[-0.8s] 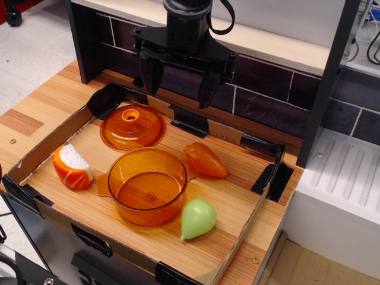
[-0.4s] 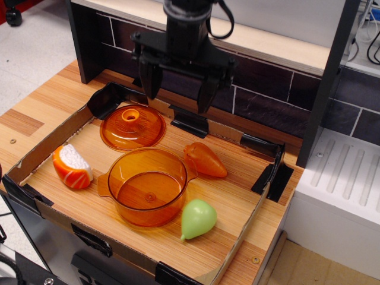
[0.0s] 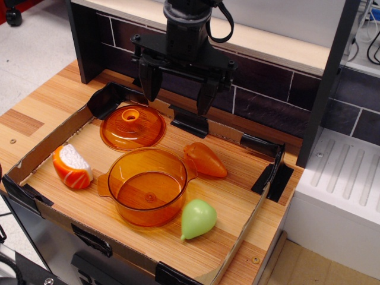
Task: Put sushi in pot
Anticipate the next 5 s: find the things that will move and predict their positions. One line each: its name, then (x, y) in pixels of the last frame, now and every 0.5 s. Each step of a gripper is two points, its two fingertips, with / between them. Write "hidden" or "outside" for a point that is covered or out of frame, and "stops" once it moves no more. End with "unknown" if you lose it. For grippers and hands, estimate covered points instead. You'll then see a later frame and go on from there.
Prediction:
salmon sushi toy: (72, 167) (72, 167) (72, 167) (72, 167) (73, 167) (73, 162) (80, 135) (112, 140) (141, 162) (144, 174) (138, 185)
black robot gripper: (151, 101)/(201, 115) (129, 99)/(184, 100) (68, 117)/(124, 105) (32, 155)/(84, 135) (43, 175)/(86, 156) (56, 180)/(93, 164) (62, 155)/(100, 137) (93, 160)/(131, 142) (122, 180)/(161, 165) (126, 189)/(168, 174) (120, 195)/(169, 182)

